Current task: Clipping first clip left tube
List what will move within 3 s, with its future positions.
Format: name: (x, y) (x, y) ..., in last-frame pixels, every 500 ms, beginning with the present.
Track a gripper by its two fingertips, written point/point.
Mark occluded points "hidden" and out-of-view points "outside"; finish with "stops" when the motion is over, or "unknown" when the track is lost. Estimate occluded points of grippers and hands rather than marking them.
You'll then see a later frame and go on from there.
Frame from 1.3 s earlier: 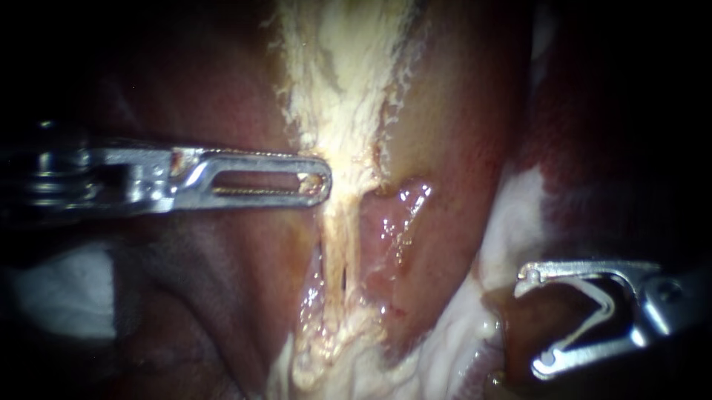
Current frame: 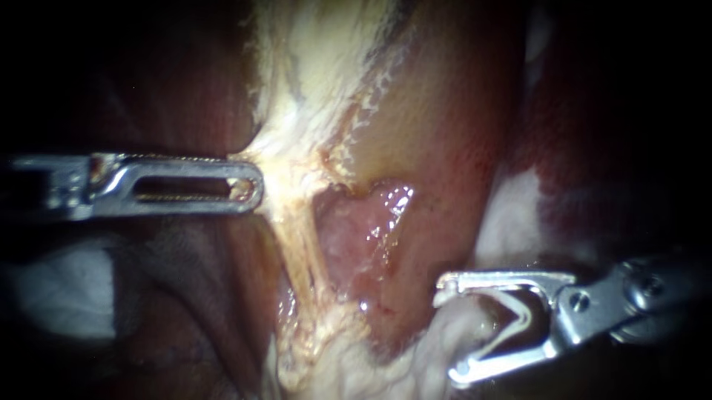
white surgical clip: (491, 324) (422, 307) (373, 296) (355, 295) (336, 294) (329, 309) (318, 329)
left gripper: (263, 189)/(259, 181) (262, 190)/(259, 182) (262, 193)/(259, 185) (263, 197)/(260, 189) (265, 200)/(261, 194) stops
right gripper: (439, 281)/(452, 380) (374, 267)/(381, 357) (329, 258)/(332, 342) (315, 260)/(314, 338) (301, 262)/(296, 334) (293, 276)/(290, 353) (276, 299)/(282, 376)

